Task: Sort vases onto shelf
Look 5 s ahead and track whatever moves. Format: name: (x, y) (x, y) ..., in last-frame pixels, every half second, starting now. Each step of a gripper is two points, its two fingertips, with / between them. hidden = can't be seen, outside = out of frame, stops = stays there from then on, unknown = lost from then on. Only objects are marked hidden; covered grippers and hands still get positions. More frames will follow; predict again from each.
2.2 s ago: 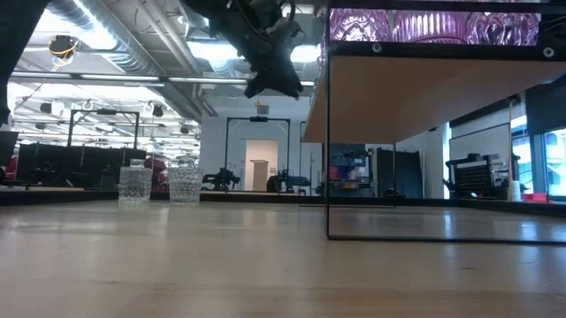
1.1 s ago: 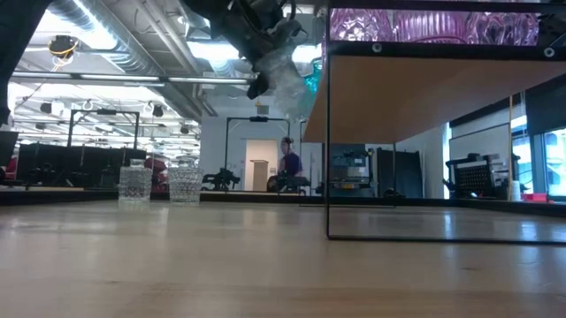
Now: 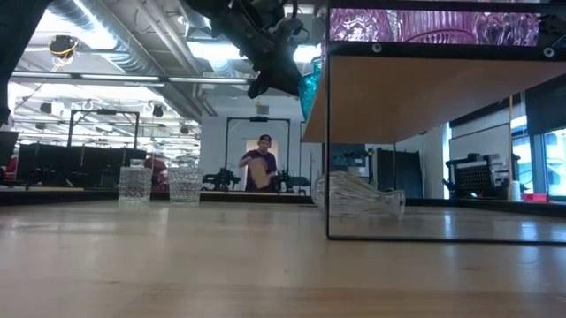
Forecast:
robot's left gripper: (303, 94)/(306, 88) (303, 93)/(306, 88) (303, 93)/(306, 88) (303, 93)/(306, 87) (302, 94)/(306, 88) (281, 106)/(285, 102) (304, 93)/(308, 87) (317, 95)/(320, 89) (324, 91)/(327, 85) (329, 101)/(332, 95) (333, 96)/(336, 90)
robot's right gripper: (376, 106)/(380, 122) (379, 95)/(383, 113) (380, 97)/(384, 114) (379, 94)/(383, 112) (372, 62)/(376, 81) (371, 10)/(369, 36) (336, 32)/(338, 53) (334, 45)/(340, 63) (338, 22)/(346, 39) (344, 11)/(353, 28) (345, 11)/(353, 29)

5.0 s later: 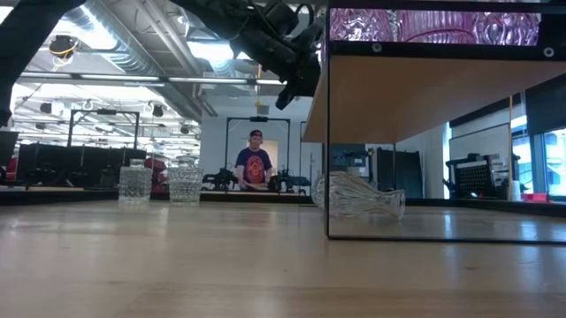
robot's left gripper: (333, 96)/(336, 90) (315, 76)/(317, 69) (319, 60)/(321, 53) (327, 58)/(328, 51) (337, 64)/(336, 42) (342, 88)/(339, 64) (346, 83)/(341, 59) (348, 93)/(344, 69) (341, 100)/(339, 75) (335, 104)/(337, 75) (346, 103)/(351, 76)
robot's right gripper: (345, 11)/(353, 29) outside/(357, 5) outside/(359, 2) outside/(357, 15) outside outside outside outside outside outside (447, 37)/(468, 49)

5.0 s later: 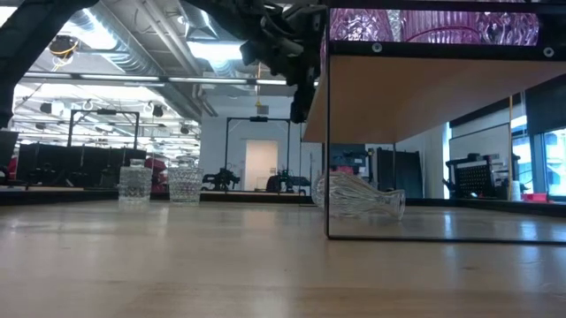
robot's left gripper: (346, 103)/(351, 76) (347, 103)/(353, 76) (339, 103)/(344, 75) (321, 94)/(319, 74) (292, 99)/(287, 74) (318, 90)/(321, 56) (331, 96)/(341, 59) (337, 95)/(342, 65) (342, 99)/(343, 81) (340, 102)/(342, 92) (331, 106)/(335, 95)
robot's right gripper: (447, 37)/(468, 49) (431, 73)/(437, 76) (385, 74)/(386, 76) (375, 66)/(377, 67) (375, 67)/(377, 68) (375, 67)/(377, 68) (372, 70)/(374, 71) (360, 71)/(362, 73) (358, 68)/(360, 70) (357, 69)/(359, 70) (364, 41)/(366, 43)

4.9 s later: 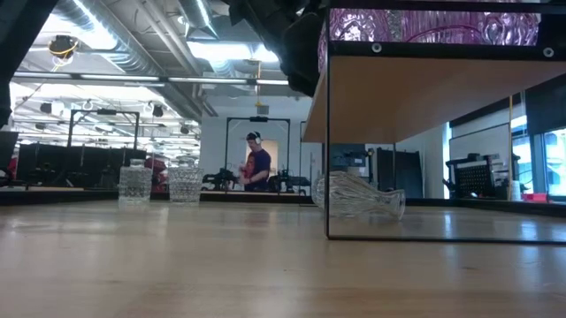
robot's left gripper: (333, 106)/(336, 95) (324, 84)/(329, 67) outside outside outside outside outside outside outside outside outside
robot's right gripper: (362, 50)/(363, 52) outside outside outside outside outside outside outside outside outside outside

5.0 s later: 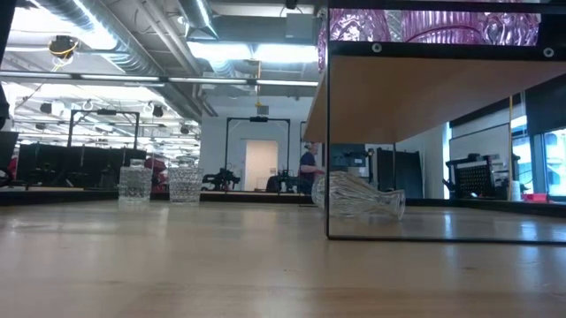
teal glass vase: hidden hidden hidden hidden hidden (312, 59) (306, 90) (307, 101) (309, 104) (315, 104) (313, 107)
robot's left gripper: outside outside outside outside (336, 16)/outside (315, 78)/(322, 61) (305, 112)/(313, 100) (306, 118)/(315, 107) (310, 121)/(318, 111) (316, 123)/(323, 117) (315, 123)/(323, 115)

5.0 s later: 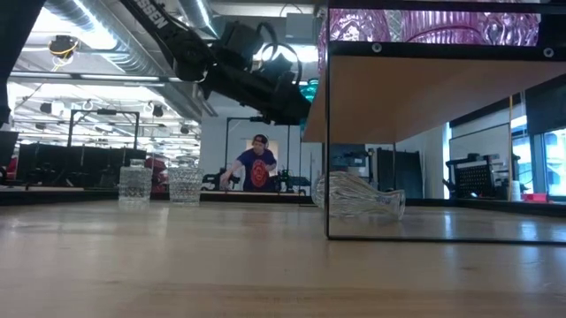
robot's left gripper: (315, 123)/(323, 115) (315, 123)/(324, 115) (315, 114)/(326, 105) (318, 103)/(329, 91) (316, 120)/(327, 109) (318, 116)/(331, 98) (309, 76)/(322, 54) (276, 121)/(290, 106) (293, 108)/(295, 105) (296, 105)/(297, 102) (298, 99)/(300, 96)

